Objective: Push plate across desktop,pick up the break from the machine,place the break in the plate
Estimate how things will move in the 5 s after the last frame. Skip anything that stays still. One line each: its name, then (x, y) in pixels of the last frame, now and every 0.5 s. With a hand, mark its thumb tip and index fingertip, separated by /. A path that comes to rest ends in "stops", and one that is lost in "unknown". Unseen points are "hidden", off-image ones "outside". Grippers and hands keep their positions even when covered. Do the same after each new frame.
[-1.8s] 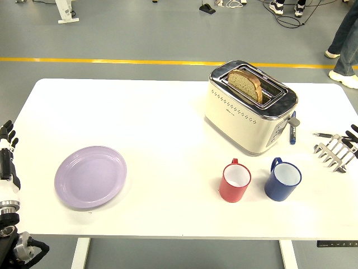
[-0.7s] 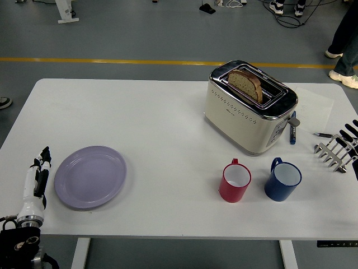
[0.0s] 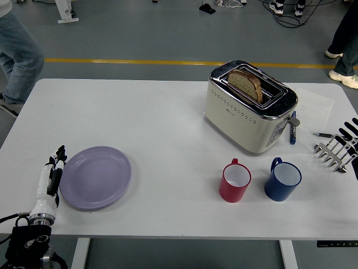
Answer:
purple plate: (95, 178) (107, 179) (116, 180) (129, 183) (142, 187) (153, 191) (164, 196) (173, 201) (177, 203) stops
left robot hand: (62, 155)/(63, 146) (72, 156)/(75, 145) (81, 160)/(85, 149) (94, 161)/(100, 150) (108, 159)/(116, 149) (121, 159)/(130, 149) (133, 161)/(144, 152) (145, 164)/(156, 155) (134, 159)/(144, 149) (72, 142)/(82, 133) (24, 133)/(36, 126)
right robot hand: (336, 137)/(353, 118) (334, 138)/(351, 120) (336, 139)/(352, 121) (334, 139)/(351, 120) (333, 138)/(350, 119) (332, 137)/(350, 118) (332, 137)/(349, 119) (330, 139)/(347, 120) (330, 139)/(347, 120) (342, 117)/(344, 94) (299, 83)/(301, 54)

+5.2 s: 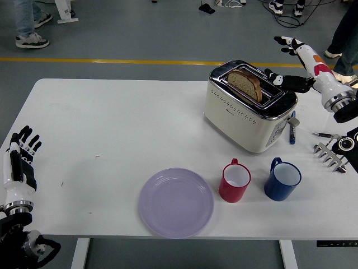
slice of bread: (244, 95) (244, 95) (244, 95) (244, 95) (246, 93) (248, 86) (252, 56) (228, 65) (188, 144) (185, 190) (175, 199)
left robot hand: (15, 134)/(28, 126) (14, 136)/(27, 128) (21, 138)/(34, 131) (29, 139)/(42, 133) (33, 139)/(46, 133) (33, 139)/(47, 133) (32, 139)/(45, 132) (31, 140)/(45, 134) (31, 142)/(45, 136) stops
right robot hand: (265, 71)/(274, 38) (235, 76)/(237, 39) (230, 82)/(229, 49) (237, 82)/(238, 57) (239, 81)/(241, 65) (244, 69)/(245, 60) (247, 36)/(249, 29) (222, 43)/(223, 38) (179, 126)/(177, 116) (175, 172)/(172, 162) (165, 179)/(160, 165)

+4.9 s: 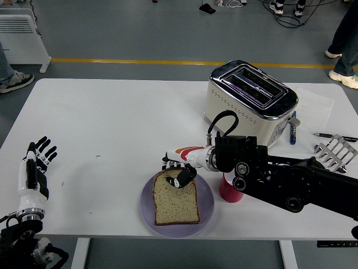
slice of bread: (176, 197) (173, 205) stops
left robot hand: (32, 143)/(46, 137) (30, 143)/(44, 137) (26, 140)/(40, 133) (18, 131)/(33, 123) (20, 122)/(36, 114) (21, 115)/(39, 107) (30, 110)/(51, 104) (44, 109)/(65, 105) (38, 112)/(59, 107) (30, 120)/(51, 113) (26, 125)/(47, 117)
right robot hand: (167, 179)/(164, 169) (161, 178)/(147, 150) (157, 122)/(143, 80) (265, 32)/(265, 6) outside outside (350, 124)/(356, 114) (345, 127)/(356, 111) (343, 128)/(356, 110) (348, 129)/(357, 117) (350, 130)/(356, 123)

